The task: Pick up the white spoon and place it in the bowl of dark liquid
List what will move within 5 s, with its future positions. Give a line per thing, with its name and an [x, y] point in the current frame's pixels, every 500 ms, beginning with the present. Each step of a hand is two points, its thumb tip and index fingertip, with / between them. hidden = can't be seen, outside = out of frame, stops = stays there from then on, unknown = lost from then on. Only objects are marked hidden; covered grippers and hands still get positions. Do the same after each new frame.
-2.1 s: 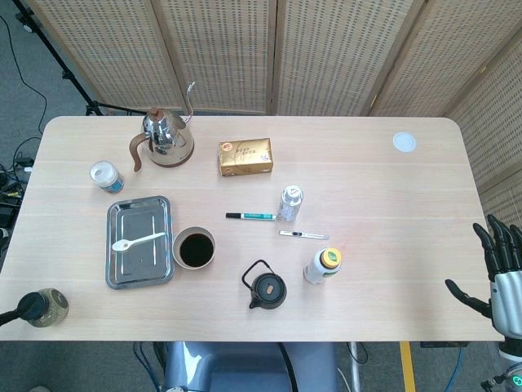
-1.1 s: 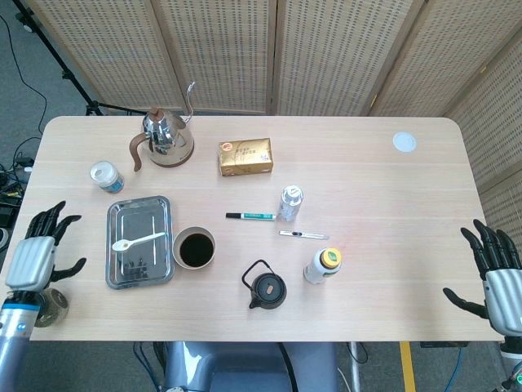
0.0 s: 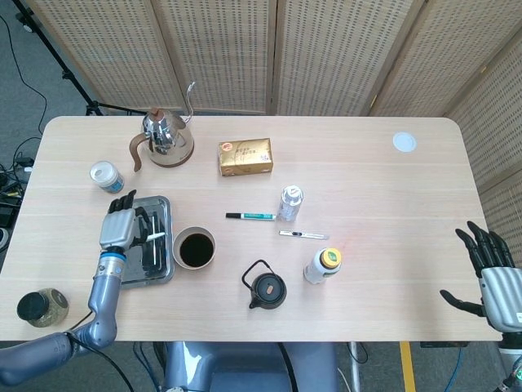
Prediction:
white plastic spoon: [136, 242] [136, 242] [136, 242] [136, 242] [136, 241] [136, 238] [137, 233] [146, 225] [174, 237] [194, 247] [199, 245]
left robot hand: [147, 231]/[149, 223] [150, 234]/[152, 227] [155, 237]/[155, 229] [159, 238]/[160, 230] [162, 239]/[161, 231] [158, 238]/[157, 230] [155, 235]/[157, 227] [162, 230]/[165, 224] [182, 246]/[185, 240] [200, 253]/[202, 247] [203, 249]/[206, 243]
right robot hand: [440, 292]/[456, 229] [441, 292]/[456, 229] [442, 291]/[458, 228] [444, 290]/[461, 228] [446, 289]/[463, 227] [445, 289]/[463, 227] [444, 290]/[461, 228] [441, 291]/[458, 228] [440, 292]/[458, 229] [445, 289]/[464, 226] [447, 287]/[467, 225]

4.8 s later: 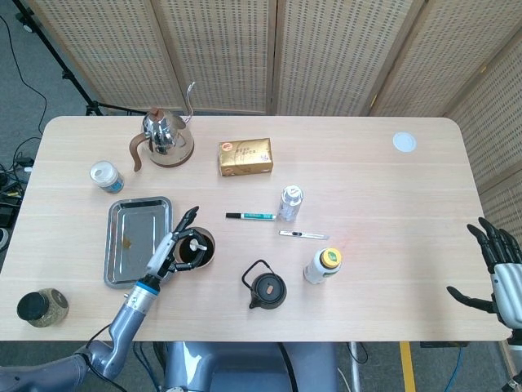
white plastic spoon: [198, 246] [200, 243] [209, 243] [213, 253] [202, 252] [207, 247] [211, 252] [202, 245] [213, 247] [211, 252] [209, 246]
left robot hand: [203, 252]/[206, 245] [204, 245]/[206, 239] [213, 247]/[215, 242] [217, 258]/[219, 252] [205, 257]/[207, 252] [211, 251]/[214, 245] [216, 256]/[218, 251] [206, 248]/[209, 243] [218, 250]/[220, 244] [214, 256]/[216, 250] [212, 250]/[214, 244]

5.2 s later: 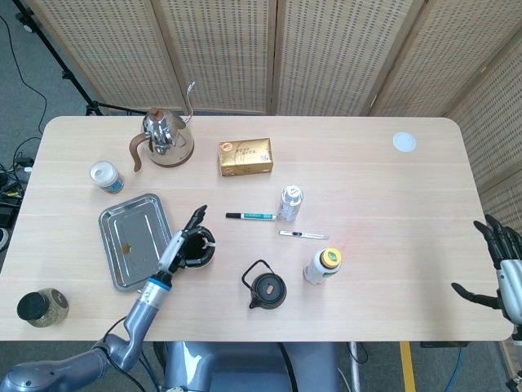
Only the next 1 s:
left robot hand: [211, 247]/[214, 242] [213, 252]/[217, 231] [193, 254]/[192, 210]

